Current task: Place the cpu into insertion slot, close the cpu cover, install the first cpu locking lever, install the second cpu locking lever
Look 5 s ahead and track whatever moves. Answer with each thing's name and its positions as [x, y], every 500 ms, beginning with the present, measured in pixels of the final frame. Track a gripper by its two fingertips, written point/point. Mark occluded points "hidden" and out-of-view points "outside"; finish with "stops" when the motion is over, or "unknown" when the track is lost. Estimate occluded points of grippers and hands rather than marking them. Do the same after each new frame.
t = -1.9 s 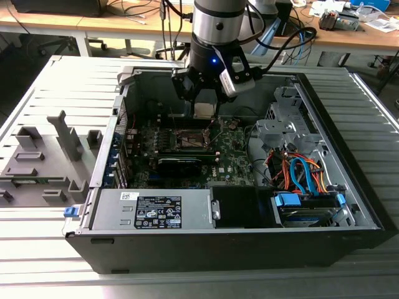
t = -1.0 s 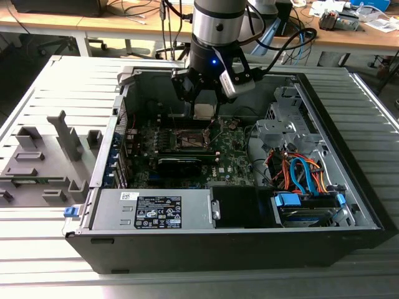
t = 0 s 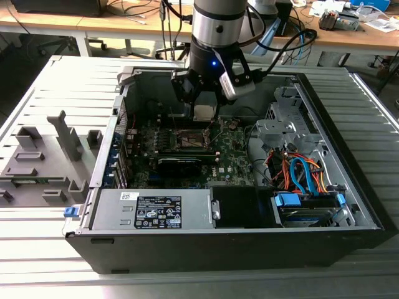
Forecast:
silver CPU chip: [204, 113] [203, 114] [203, 114] [203, 115] [201, 115] [199, 115] [197, 115] [196, 115] stops
gripper: [214, 116]/[193, 115] [213, 117]/[193, 116] [213, 118]/[193, 117] [212, 119]/[192, 118] [212, 119]/[191, 118] [210, 118]/[189, 117] [207, 118]/[187, 117] stops

